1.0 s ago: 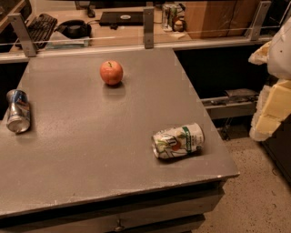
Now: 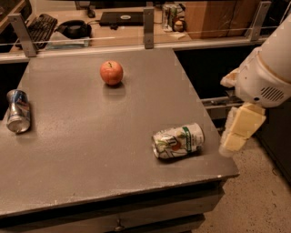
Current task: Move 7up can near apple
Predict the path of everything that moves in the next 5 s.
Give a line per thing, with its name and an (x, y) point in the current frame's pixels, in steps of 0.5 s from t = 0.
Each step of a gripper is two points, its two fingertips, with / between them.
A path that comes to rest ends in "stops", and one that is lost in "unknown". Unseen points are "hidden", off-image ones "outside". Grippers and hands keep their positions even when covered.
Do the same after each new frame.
7up can: (178, 141) (178, 141) (178, 141) (177, 139) (184, 124) (194, 103) (189, 91) (176, 85) (164, 79) (154, 78) (145, 77)
robot gripper: (225, 152)/(222, 82) (204, 163)/(199, 95) (189, 171)/(185, 106) (183, 157)/(180, 117) (188, 138)/(187, 108) (199, 115)/(198, 88) (195, 103)/(194, 77) (183, 96)/(182, 72) (170, 89)/(170, 66) (160, 88)/(160, 66) (150, 86)/(150, 65)

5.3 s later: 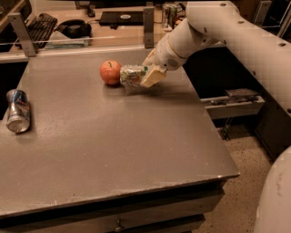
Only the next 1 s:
robot gripper: (143, 85)/(144, 65) (142, 92)/(142, 61) (145, 99)/(144, 49)

